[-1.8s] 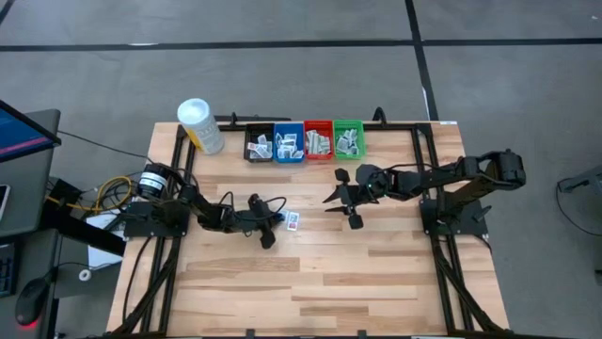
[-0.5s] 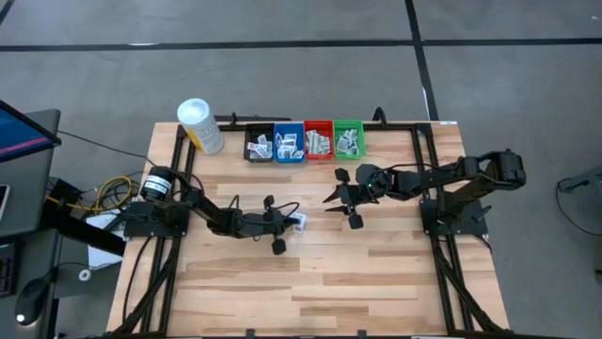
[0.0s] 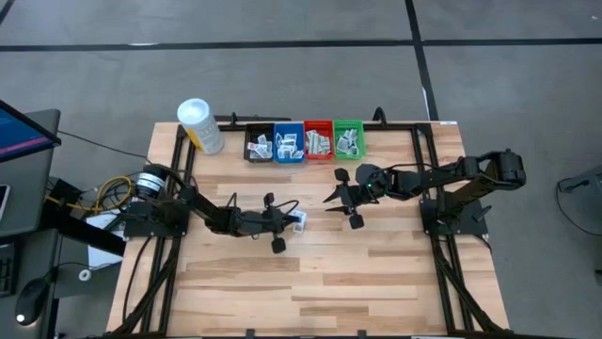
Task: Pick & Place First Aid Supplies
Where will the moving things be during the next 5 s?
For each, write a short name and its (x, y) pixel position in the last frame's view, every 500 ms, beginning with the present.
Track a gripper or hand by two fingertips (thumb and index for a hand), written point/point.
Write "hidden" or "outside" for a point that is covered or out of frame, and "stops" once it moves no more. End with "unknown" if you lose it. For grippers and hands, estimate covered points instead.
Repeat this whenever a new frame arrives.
white and blue first aid packet: (297, 216) (281, 187) (275, 167) (268, 146) (265, 131) (273, 137) (283, 142) (298, 160) (307, 174) stops
robot's left gripper: (299, 218)/(299, 219) (284, 189)/(284, 189) (268, 163)/(268, 163) (257, 134)/(257, 135) (267, 135)/(267, 135) (274, 141)/(275, 141) (281, 146)/(281, 146) (300, 158)/(300, 158) (305, 175)/(305, 175) stops
robot's right gripper: (325, 211)/(323, 204) (322, 193)/(321, 186) (326, 166)/(326, 159) (331, 151)/(332, 144) (338, 123)/(341, 117) (338, 122)/(341, 116) (328, 144)/(329, 136) (321, 161)/(321, 153) (319, 172)/(318, 165) (317, 180)/(315, 172) (315, 183)/(313, 176)

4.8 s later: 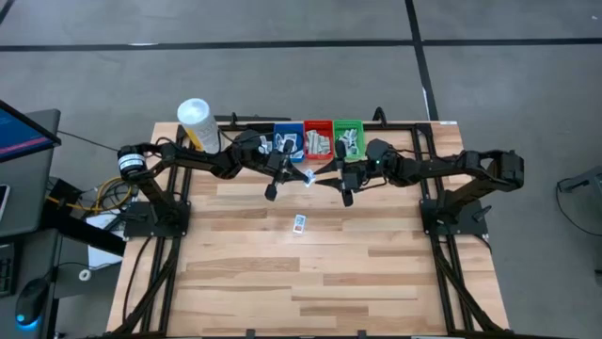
white and blue first aid packet: (309, 178) (309, 178) (310, 179) (322, 158) (342, 135) (350, 137) (346, 140) stops
robot's left gripper: (307, 178)/(307, 179) (307, 179)/(307, 179) (308, 177)/(307, 178) (304, 146)/(305, 154) (299, 142)/(301, 150) (299, 143)/(301, 150) (301, 148)/(302, 156) (301, 158)/(302, 166) (297, 192)/(297, 199) (295, 213)/(294, 220) (295, 212)/(295, 221)
robot's right gripper: (315, 183)/(314, 175) (314, 179)/(314, 178) (315, 179)/(315, 179) (319, 165)/(319, 165) (347, 125)/(347, 125) (352, 123)/(354, 121) (350, 127)/(352, 123) (331, 153)/(332, 147) (321, 179)/(321, 173) (317, 201)/(317, 195) (317, 211)/(317, 205)

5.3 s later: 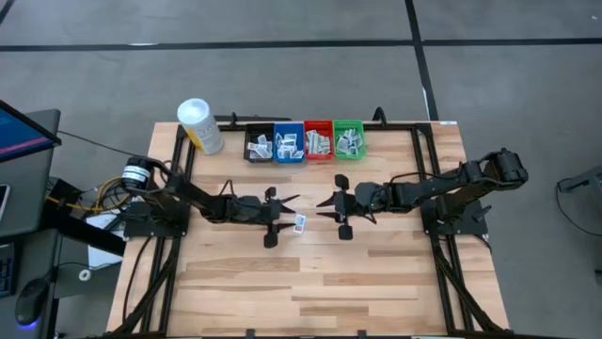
robot's left gripper: (296, 213)/(296, 224) (301, 217)/(301, 228) (300, 217)/(301, 228) (300, 219)/(301, 225) (300, 222)/(300, 222) (300, 225)/(300, 225) (299, 225)/(299, 225) (299, 224)/(299, 231) (302, 225)/(302, 235) (303, 228)/(303, 230) (304, 229)/(304, 229)

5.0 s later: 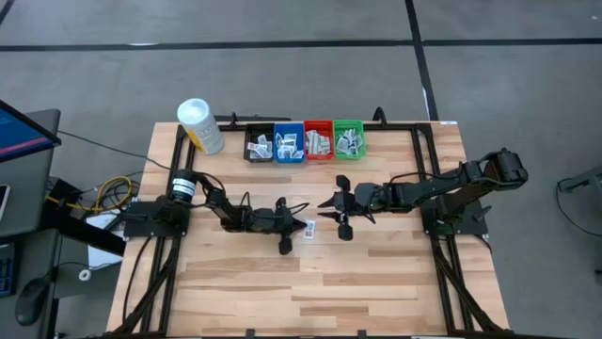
white packet with blue and red print: (309, 229) (305, 241) (305, 237) (306, 233) (307, 230) (302, 231) (301, 232) (303, 227) (299, 221) (287, 198) (271, 163)
robot's left gripper: (304, 229)/(304, 229) (306, 230)/(305, 238) (311, 231)/(311, 245) (310, 232)/(310, 237) (310, 234)/(310, 234) (302, 228)/(302, 231) (296, 229)/(296, 238) (297, 228)/(297, 234) (296, 228)/(296, 228) (290, 203)/(290, 204) (274, 168)/(275, 168)
robot's right gripper: (318, 214)/(318, 208) (318, 214)/(318, 208) (318, 214)/(318, 208) (318, 214)/(318, 208) (318, 214)/(318, 208) (318, 210)/(318, 204) (318, 210)/(318, 204) (318, 210)/(318, 204) (318, 210)/(318, 204) (317, 197)/(317, 191) (317, 179)/(317, 173)

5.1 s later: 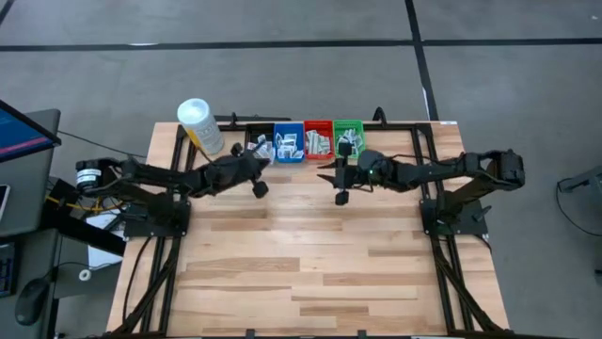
white packet with blue and red print: (268, 155) (256, 133) (259, 140) (261, 147) stops
robot's left gripper: (271, 162)/(271, 162) (255, 136)/(255, 136) (255, 133)/(256, 135) (251, 132)/(255, 136) (254, 148)/(257, 152) (261, 158)/(264, 163) (250, 153)/(253, 159) (234, 155)/(237, 161) (226, 161)/(229, 166) stops
robot's right gripper: (317, 176)/(317, 170) (322, 157)/(323, 151) (323, 152)/(323, 146) (320, 160)/(321, 154) (318, 171)/(318, 165) (316, 179)/(316, 173) (325, 166)/(325, 160) (342, 157)/(343, 151) (354, 153)/(356, 148) (369, 159)/(371, 154) (378, 151)/(381, 147)

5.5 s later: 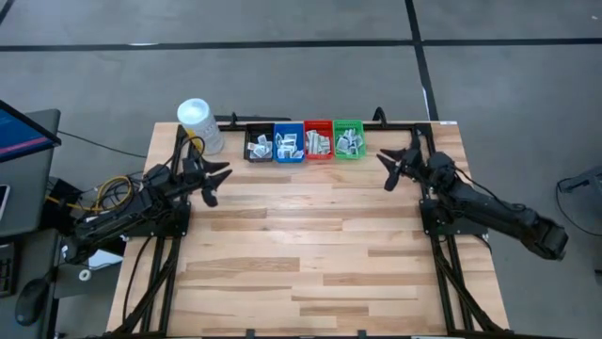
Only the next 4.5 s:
human hand: outside outside outside outside outside outside outside (2, 312)/(11, 301) (4, 310)/(17, 296) (7, 307)/(23, 290)

